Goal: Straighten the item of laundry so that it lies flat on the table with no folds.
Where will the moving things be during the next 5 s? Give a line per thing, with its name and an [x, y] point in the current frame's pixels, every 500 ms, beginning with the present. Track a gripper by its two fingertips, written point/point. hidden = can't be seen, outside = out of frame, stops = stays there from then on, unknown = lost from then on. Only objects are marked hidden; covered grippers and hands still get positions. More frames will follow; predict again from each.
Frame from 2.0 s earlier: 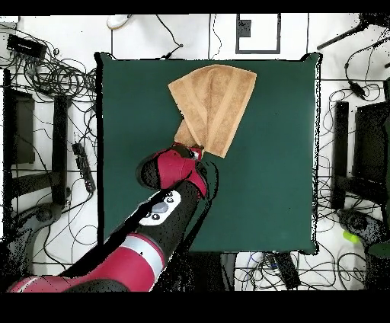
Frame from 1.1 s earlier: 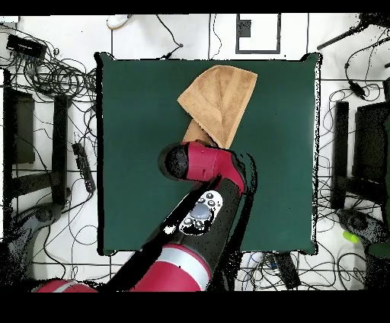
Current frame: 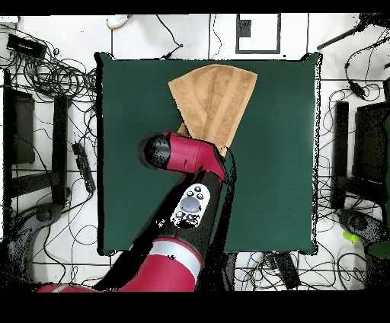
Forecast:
tan towel: [212, 106] [209, 106] [204, 107] [198, 107] stops
gripper: [192, 144]/[192, 144] [177, 140]/[177, 140] [158, 132]/[158, 132] [144, 126]/[144, 126] [140, 125]/[149, 132] [142, 125]/[151, 132] [157, 111]/[166, 120] [203, 100]/[212, 113] [268, 100]/[278, 114] [284, 103]/[294, 116] [270, 95]/[281, 107]

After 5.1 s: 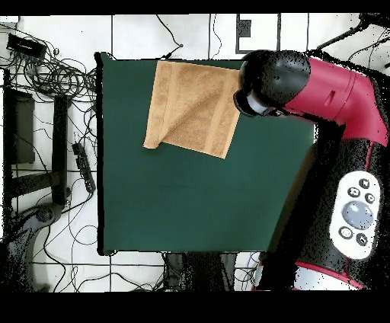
gripper: [265, 93]/[275, 105] [265, 92]/[275, 103] [252, 92]/[263, 101] [232, 103]/[242, 112] [219, 111]/[229, 119] [213, 116]/[222, 124] [210, 122]/[210, 122] [205, 121]/[205, 121] [209, 124]/[209, 124] [211, 124]/[211, 124] [223, 130]/[223, 130]

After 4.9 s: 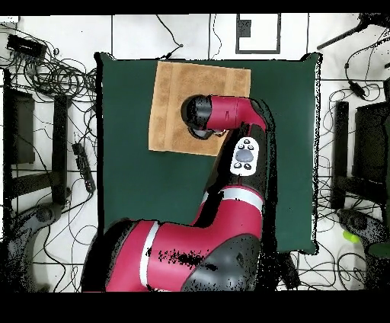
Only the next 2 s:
gripper: [220, 128]/[220, 128] [235, 143]/[235, 143] [236, 145]/[236, 145] [243, 153]/[243, 153] [260, 161]/[260, 161]

